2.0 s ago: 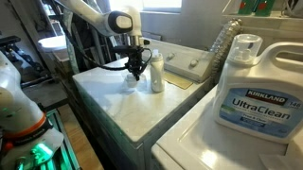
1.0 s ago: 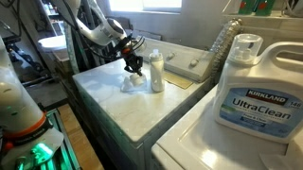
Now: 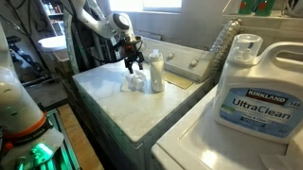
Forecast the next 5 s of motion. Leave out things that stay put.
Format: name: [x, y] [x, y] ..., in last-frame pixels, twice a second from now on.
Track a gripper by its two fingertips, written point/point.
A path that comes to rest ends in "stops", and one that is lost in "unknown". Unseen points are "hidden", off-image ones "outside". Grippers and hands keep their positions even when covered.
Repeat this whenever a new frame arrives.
gripper: [142, 69]/[133, 73] [141, 69]/[133, 73] [138, 69]/[134, 71] [134, 69]/[134, 71] [135, 71]/[140, 72] [135, 75]/[145, 74] [137, 80]/[147, 76] [132, 83]/[142, 79] [133, 82]/[143, 78] [134, 82]/[144, 79] [134, 78]/[142, 77]

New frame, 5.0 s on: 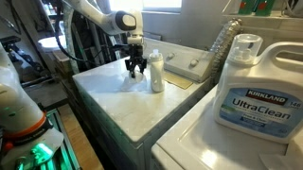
white bottle cap: [136, 76] [134, 59] [143, 42] [148, 39] [152, 36] [154, 36] [155, 39] [157, 41] [157, 44] [157, 47] [157, 49]
gripper: [134, 78]/[142, 77] [131, 57]/[139, 59] [139, 39]/[149, 42] [145, 35]/[154, 38] [151, 32]/[160, 34] [151, 30]/[160, 32] [152, 32]/[161, 33] [153, 38]/[162, 38] [153, 41]/[161, 41] [153, 45]/[161, 45] [153, 47]/[161, 46]

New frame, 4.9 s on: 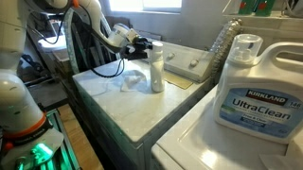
gripper: [153, 47]/[161, 46] [153, 47]/[161, 47] [152, 49]/[160, 48] [153, 49]/[161, 49] [152, 50]/[160, 49] [152, 51]/[159, 49] [148, 52]/[159, 49] [147, 47]/[159, 42] [144, 36]/[157, 30] stops

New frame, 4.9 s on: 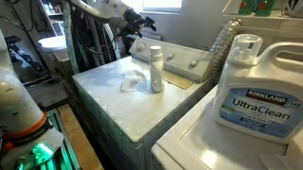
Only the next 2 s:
gripper: [143, 35]/[156, 29] [144, 24]/[156, 22] [142, 22]/[152, 21] [136, 19]/[144, 21] [130, 17]/[139, 20]

